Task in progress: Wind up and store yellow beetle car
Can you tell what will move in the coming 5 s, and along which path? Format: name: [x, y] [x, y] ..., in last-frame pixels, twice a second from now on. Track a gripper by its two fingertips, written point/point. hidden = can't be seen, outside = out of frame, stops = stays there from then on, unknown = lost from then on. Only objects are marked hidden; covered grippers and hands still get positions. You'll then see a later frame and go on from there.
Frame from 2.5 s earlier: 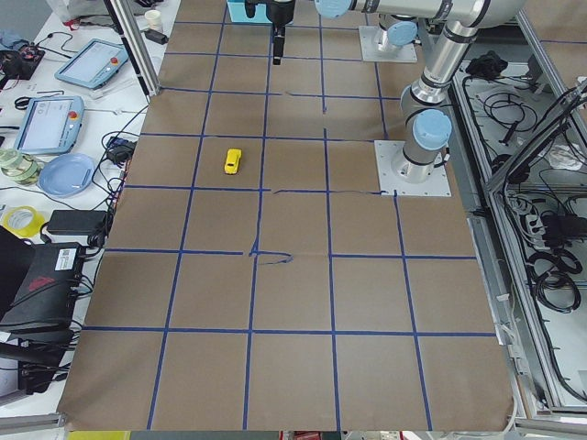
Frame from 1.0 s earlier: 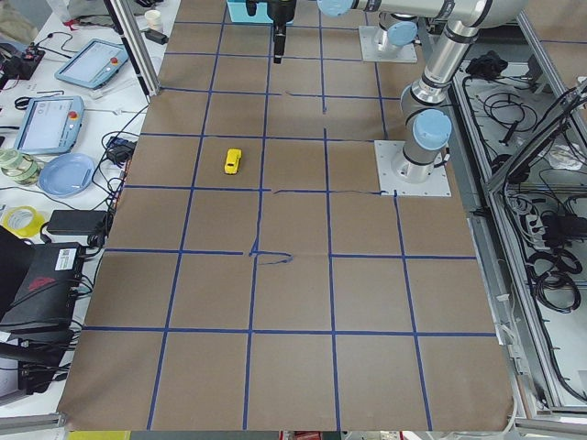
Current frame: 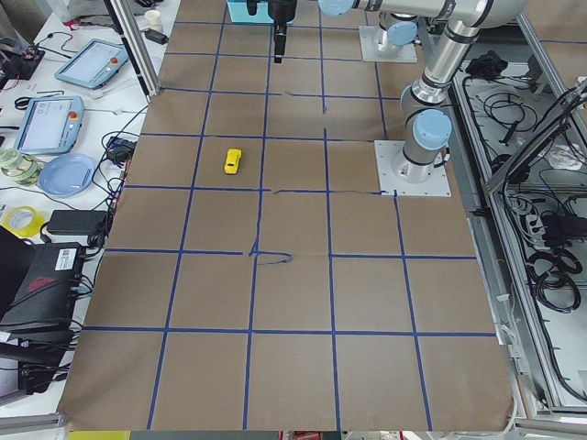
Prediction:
robot's left gripper: [278, 63]/[277, 44] [277, 64]/[277, 44] [278, 64]/[278, 45] [277, 64]/[279, 45] [273, 74]/[281, 56] [265, 97]/[283, 82] [245, 116]/[271, 111] [239, 131]/[264, 128] [224, 139]/[249, 141] [220, 145]/[244, 148] [222, 155]/[245, 155]

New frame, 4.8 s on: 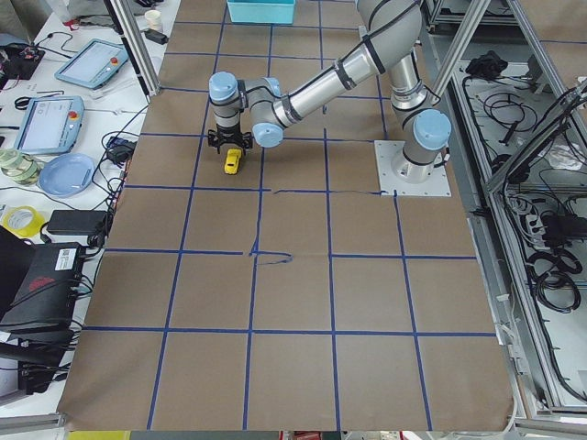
yellow toy beetle car: [233, 161] [233, 161] [233, 161] [233, 161] [234, 161] [234, 166] [233, 172] [233, 177] [234, 185] [234, 193] [236, 190]
robot's left gripper: [221, 152]/[244, 153] [223, 156]/[245, 157] [223, 159]/[244, 159] [225, 159]/[242, 159] [230, 159]/[241, 159] [229, 160]/[240, 160] [229, 166]/[240, 166] [229, 175]/[240, 176] [229, 185]/[241, 186] [230, 195]/[242, 196] [228, 198]/[243, 199]

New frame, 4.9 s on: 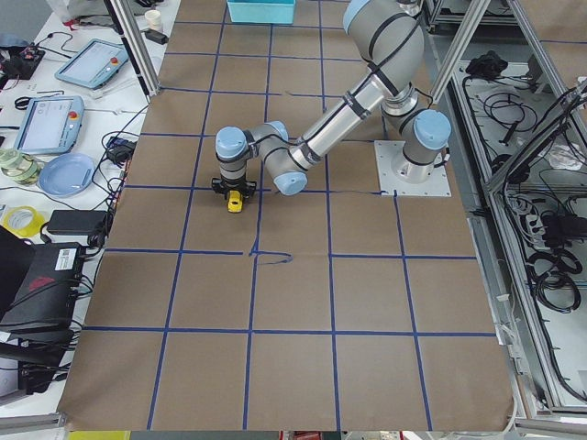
yellow toy beetle car: [235, 199] [243, 146] [251, 93] hidden hidden hidden hidden hidden hidden hidden hidden
robot's left gripper: [230, 198]/[242, 199] [222, 195]/[247, 197] [222, 192]/[247, 194] [221, 189]/[246, 190] [211, 150]/[236, 147] [208, 116]/[231, 105] [213, 98]/[231, 84] [214, 93]/[231, 79] [219, 93]/[232, 76] [234, 86]/[242, 68] [253, 76]/[257, 58]
robot's right gripper: outside outside outside outside outside [278, 7]/outside [273, 11]/[258, 4] [269, 18]/[252, 13] [269, 23]/[253, 19] [274, 28]/[257, 25] [273, 31]/[260, 29]

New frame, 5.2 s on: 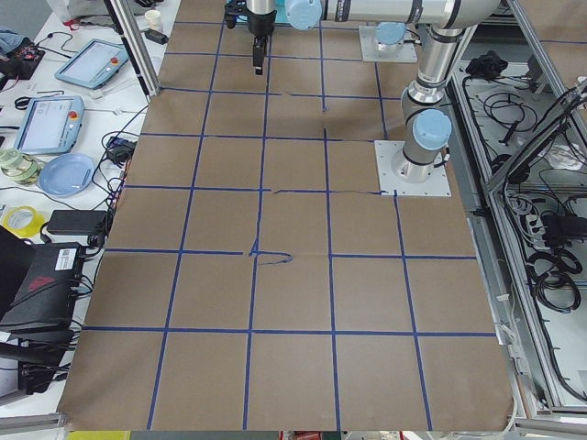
robot's left gripper: [259, 75]/[263, 57] [267, 73]/[269, 55] [274, 71]/[274, 53] [275, 71]/[275, 52] [276, 70]/[276, 52] [276, 71]/[276, 52] [275, 73]/[275, 55] [274, 76]/[274, 57] stops
robot's right gripper: [271, 32]/[263, 30] [265, 25]/[257, 24] [260, 3]/[252, 1] outside outside [269, 1]/outside outside outside outside outside outside

